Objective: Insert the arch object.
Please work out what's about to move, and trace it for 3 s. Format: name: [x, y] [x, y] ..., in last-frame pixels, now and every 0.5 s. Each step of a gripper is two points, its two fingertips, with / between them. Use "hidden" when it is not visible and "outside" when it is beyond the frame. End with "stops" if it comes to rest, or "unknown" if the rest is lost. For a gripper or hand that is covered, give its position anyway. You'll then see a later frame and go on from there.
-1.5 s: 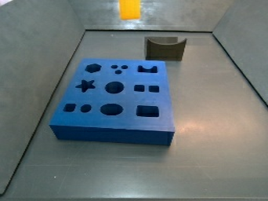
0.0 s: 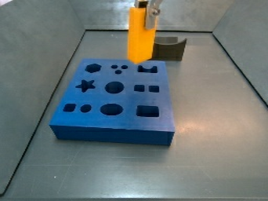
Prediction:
orange arch block: [142, 35] [144, 40] [146, 44] [149, 48] [150, 49] [150, 60] [150, 70]
blue shape-sorter board: [115, 100] [115, 100] [115, 100] [115, 100] [115, 100] [115, 103] [116, 107]
robot gripper: [149, 29]/[139, 24] [150, 35]/[142, 29] [150, 40]/[146, 34] [150, 46]/[149, 39] [152, 47]/[151, 40] [151, 59]/[150, 52] [151, 71]/[150, 64]

